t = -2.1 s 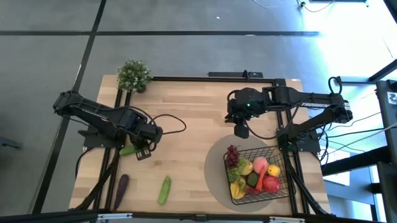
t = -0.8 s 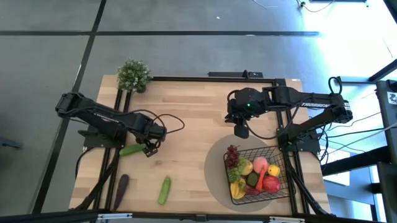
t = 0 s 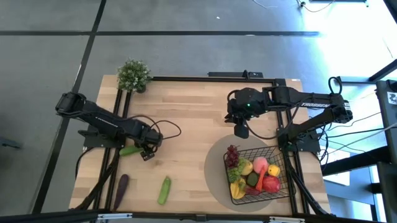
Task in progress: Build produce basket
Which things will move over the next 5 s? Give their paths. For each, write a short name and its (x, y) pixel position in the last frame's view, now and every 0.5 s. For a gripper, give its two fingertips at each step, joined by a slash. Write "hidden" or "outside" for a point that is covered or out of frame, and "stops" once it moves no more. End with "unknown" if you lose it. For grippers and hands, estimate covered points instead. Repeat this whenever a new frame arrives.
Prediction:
dark green cucumber: (133, 149) (133, 149) (140, 154) (166, 140) (186, 131) (189, 128) (189, 127) (189, 126) (188, 126) (187, 128) (186, 129)
robot's left gripper: (143, 143)/(148, 153) (144, 145)/(148, 152) (151, 148)/(152, 152) (176, 137)/(177, 140) (197, 124)/(197, 128) (198, 120)/(198, 124) (197, 120)/(198, 124) (197, 118)/(198, 122) (194, 123)/(194, 127) stops
robot's right gripper: (225, 121)/(226, 119) (225, 121)/(226, 119) (225, 121)/(226, 119) (225, 121)/(226, 119) (224, 121)/(224, 119) (220, 121)/(221, 119) (217, 126)/(218, 124) (214, 129)/(214, 125) (201, 122)/(202, 117) (197, 126)/(197, 120) (194, 128)/(194, 123)

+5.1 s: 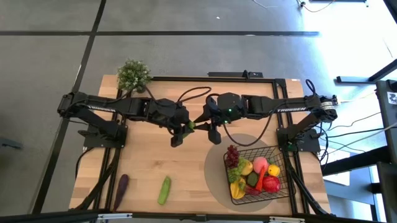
robot's left gripper: (195, 125)/(195, 130) (194, 126)/(194, 131) (194, 126)/(194, 130) (194, 126)/(194, 130) (196, 126)/(196, 131) (195, 126)/(195, 130) (193, 125)/(194, 131) (190, 126)/(190, 132) stops

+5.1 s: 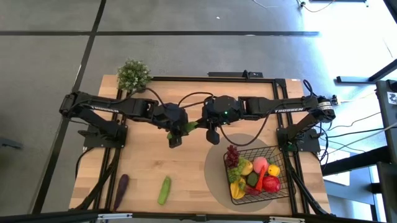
dark green cucumber: (182, 131) (184, 131) (186, 131) (192, 131) (208, 139) (227, 155) (245, 171) (251, 174) (255, 173) stops
robot's left gripper: (188, 126)/(189, 134) (184, 134)/(184, 141) (176, 137)/(176, 144) (161, 135)/(162, 142) (162, 130)/(164, 137) (164, 129)/(166, 136) (167, 129)/(168, 135) (171, 129)/(171, 136) (175, 132)/(174, 140) (175, 132)/(174, 140) (162, 137)/(165, 143)
robot's right gripper: (196, 127)/(196, 126) (198, 127)/(198, 127) (199, 128)/(199, 127) (203, 128)/(203, 127) (222, 133)/(222, 132) (247, 148)/(247, 147) (260, 165)/(260, 164) (267, 164)/(267, 163) (266, 160)/(266, 160) (262, 159)/(263, 152) (256, 155)/(256, 147)

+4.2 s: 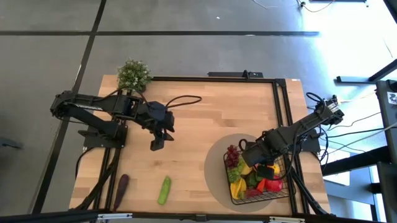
light green gourd: (164, 190) (164, 190) (164, 190) (164, 190) (164, 190) (164, 190) (166, 192) (168, 194) (169, 195) (168, 189) (176, 168)
robot's left gripper: (175, 132)/(174, 140) (174, 133)/(173, 140) (154, 143)/(158, 148) (150, 165)/(156, 167) (162, 182)/(167, 186) (164, 183)/(169, 186) (165, 185)/(171, 188) (168, 188)/(173, 191) (169, 189)/(174, 192) (170, 187)/(173, 189) (179, 166)/(181, 168)
robot's right gripper: (265, 160)/(265, 157) (261, 158)/(262, 150) (249, 148)/(250, 140) (232, 125)/(233, 116) (228, 119)/(228, 110) (227, 118)/(226, 109) (227, 118)/(226, 109) (227, 118)/(226, 109) (227, 118)/(226, 109) (227, 118)/(226, 109) (243, 127)/(241, 119)

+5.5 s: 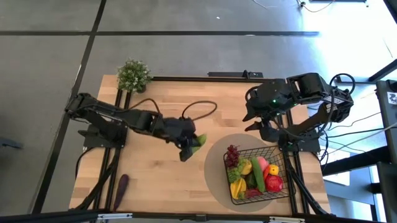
light green gourd: (195, 146) (221, 147) (230, 158) (239, 169) (241, 171) (241, 172) (240, 171) (240, 170) (240, 170) stops
robot's left gripper: (200, 142)/(200, 145) (225, 145)/(225, 149) (246, 164)/(244, 168) (248, 170)/(246, 173) (247, 170)/(244, 175) (247, 170)/(244, 175) (247, 169)/(244, 175) (246, 167)/(243, 173) (246, 166)/(243, 172) (244, 166)/(242, 171) (246, 162)/(245, 168)
robot's right gripper: (246, 130)/(244, 122) (250, 131)/(247, 123) (257, 127)/(254, 119) (256, 126)/(253, 118) (256, 126)/(253, 118) (256, 126)/(253, 118) (256, 126)/(253, 118) (264, 136)/(260, 128) (257, 121)/(256, 112) (267, 118)/(265, 110) (266, 119)/(264, 111)

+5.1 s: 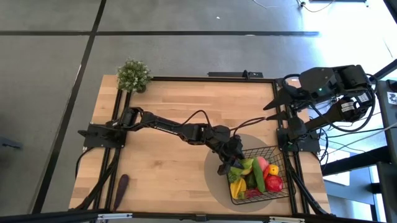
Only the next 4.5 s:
light green gourd: (241, 167) (241, 167) (240, 165) (240, 164) (240, 166) (240, 167) (241, 171) (245, 183) stops
robot's left gripper: (246, 162)/(245, 168) (245, 164)/(243, 169) (244, 161)/(243, 166) (244, 160)/(243, 165) (243, 161)/(242, 166) (243, 162)/(242, 167) (243, 162)/(242, 167) (236, 156)/(236, 161) (204, 138)/(206, 143) (169, 148)/(173, 153)
robot's right gripper: (266, 119)/(264, 111) (271, 128)/(268, 120) (279, 144)/(276, 137) (259, 160)/(256, 153) (248, 164)/(244, 157) (248, 167)/(245, 160) (253, 172)/(249, 165) (255, 174)/(252, 167) (259, 162)/(254, 155) (255, 149)/(251, 141)

